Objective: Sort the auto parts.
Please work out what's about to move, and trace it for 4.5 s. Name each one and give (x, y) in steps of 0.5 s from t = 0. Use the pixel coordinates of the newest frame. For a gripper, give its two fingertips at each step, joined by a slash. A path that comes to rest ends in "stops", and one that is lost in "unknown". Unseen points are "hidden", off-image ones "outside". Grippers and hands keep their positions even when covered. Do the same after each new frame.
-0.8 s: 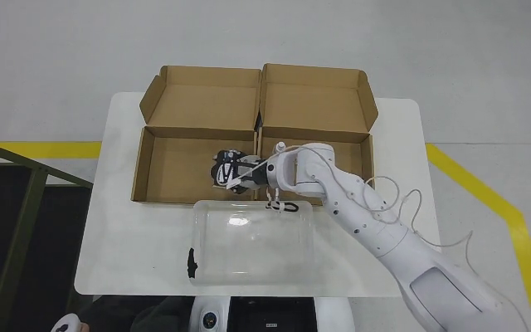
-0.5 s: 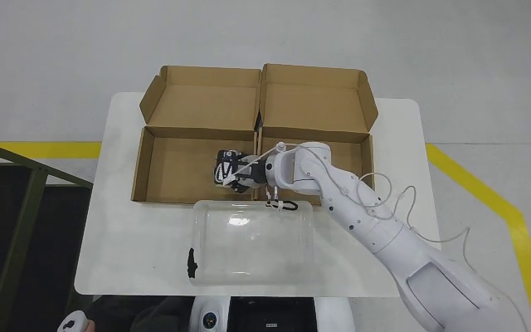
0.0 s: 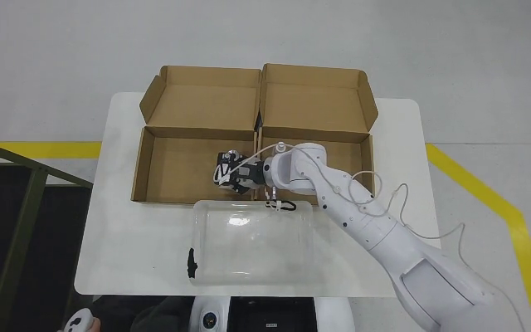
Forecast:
robot's right gripper: (221, 186)/(223, 166) (222, 187)/(224, 167) (223, 189)/(227, 162) (217, 179)/(220, 151) (233, 177)/(241, 143) (272, 189)/(287, 153) (309, 201)/(335, 167) (342, 215)/(384, 178) (359, 215)/(407, 180) (359, 215)/(407, 180)

